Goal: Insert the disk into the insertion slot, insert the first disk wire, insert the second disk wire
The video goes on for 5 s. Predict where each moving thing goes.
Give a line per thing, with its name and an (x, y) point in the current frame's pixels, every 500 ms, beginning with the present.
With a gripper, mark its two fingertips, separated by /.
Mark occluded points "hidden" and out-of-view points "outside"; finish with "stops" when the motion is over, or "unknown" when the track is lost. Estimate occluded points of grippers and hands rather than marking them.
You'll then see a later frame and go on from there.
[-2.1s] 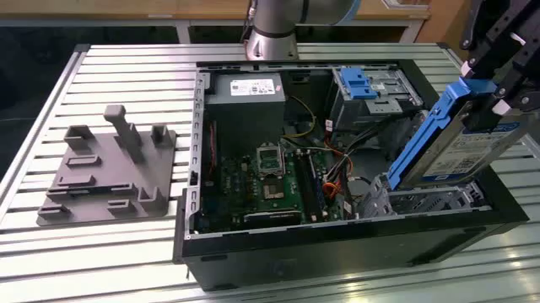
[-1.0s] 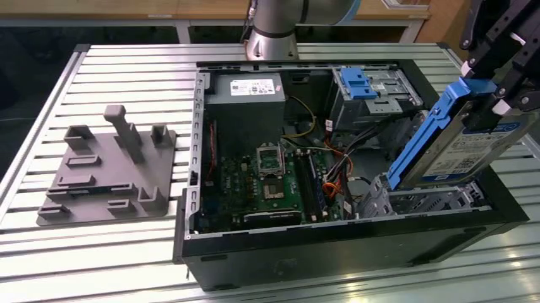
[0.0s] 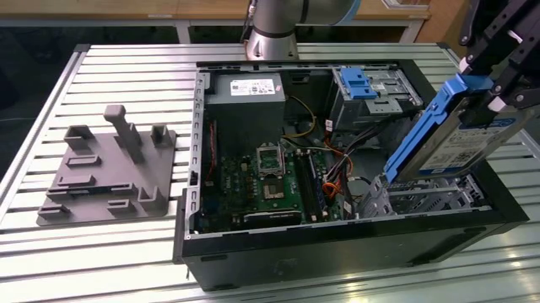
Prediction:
hard drive in blue caddy: (459, 132) (458, 130) (457, 128) (461, 128) (464, 127) (467, 127) stops
gripper: (455, 98)/(469, 118) (453, 95)/(467, 115) (453, 94)/(466, 114) (453, 94)/(466, 114) (457, 93)/(471, 114) (463, 93)/(478, 114) (468, 93)/(482, 113) (469, 93)/(484, 113) (469, 93)/(484, 113) (468, 92)/(482, 112) (464, 92)/(478, 111)

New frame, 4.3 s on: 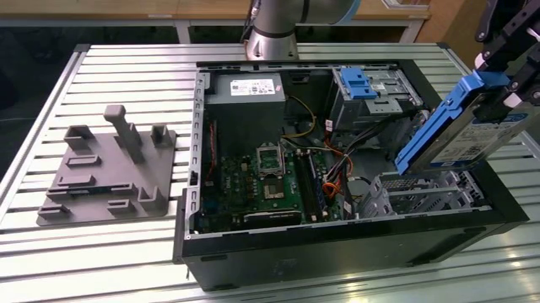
hard drive in blue caddy: (472, 126) (470, 126) (468, 127) (466, 127) (464, 127) (463, 128) (462, 130) (461, 131) (460, 132) stops
gripper: (469, 93)/(483, 113) (465, 92)/(480, 112) (463, 92)/(477, 112) (461, 94)/(475, 113) (460, 95)/(473, 114) (458, 96)/(472, 116) (458, 98)/(471, 117) (457, 99)/(470, 118) (455, 101)/(468, 120) (454, 102)/(467, 122) (453, 104)/(466, 123)

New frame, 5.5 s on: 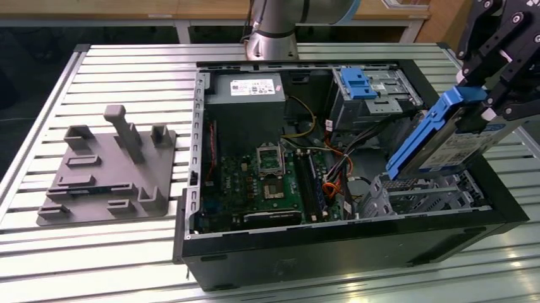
hard drive in blue caddy: (457, 136) (456, 137) (455, 138) (454, 138) (453, 139) (452, 141) (451, 142) (450, 144) (449, 145) stops
gripper: (452, 105)/(465, 125) (451, 107)/(463, 126) (450, 108)/(462, 128) (449, 110)/(461, 129) (447, 111)/(460, 131) (446, 113)/(458, 132) (445, 114)/(457, 134) (444, 116)/(456, 135) (443, 117)/(455, 137) (442, 119)/(454, 138) (441, 121)/(453, 140)

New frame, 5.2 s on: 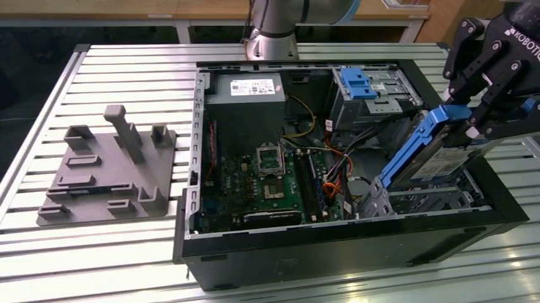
hard drive in blue caddy: (447, 148) (447, 148) (446, 149) (447, 147) (447, 147) (446, 149) (445, 150) (444, 153) (437, 161) (428, 173) (418, 184)
gripper: (440, 122)/(452, 141) (439, 125)/(450, 144) (436, 125)/(447, 144) (436, 120)/(448, 140) (435, 120)/(446, 139) (434, 123)/(445, 142) (434, 125)/(445, 144) (433, 127)/(444, 146) (431, 133)/(441, 152) (429, 135)/(442, 158) (430, 132)/(445, 160)

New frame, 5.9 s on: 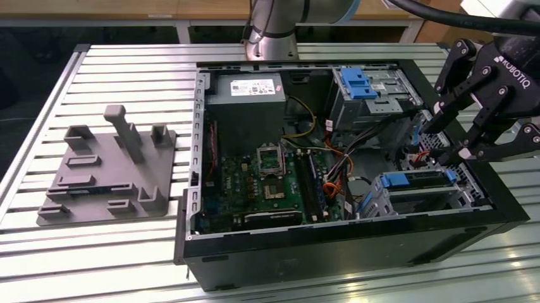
gripper: (430, 133)/(445, 161) (430, 133)/(445, 161) (430, 133)/(443, 161) (428, 133)/(441, 160) (428, 138)/(441, 165) (431, 141)/(446, 168) (435, 144)/(452, 170) (436, 149)/(455, 175) (435, 152)/(453, 176) (432, 153)/(446, 172) (438, 150)/(452, 168)

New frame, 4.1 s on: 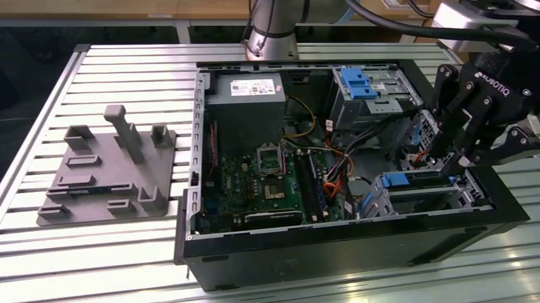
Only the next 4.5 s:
gripper: (434, 152)/(452, 176) (432, 152)/(446, 171) (440, 149)/(455, 168) (451, 148)/(466, 166) (451, 147)/(465, 166) (447, 146)/(460, 164) (438, 138)/(450, 155) (431, 132)/(443, 147) stops

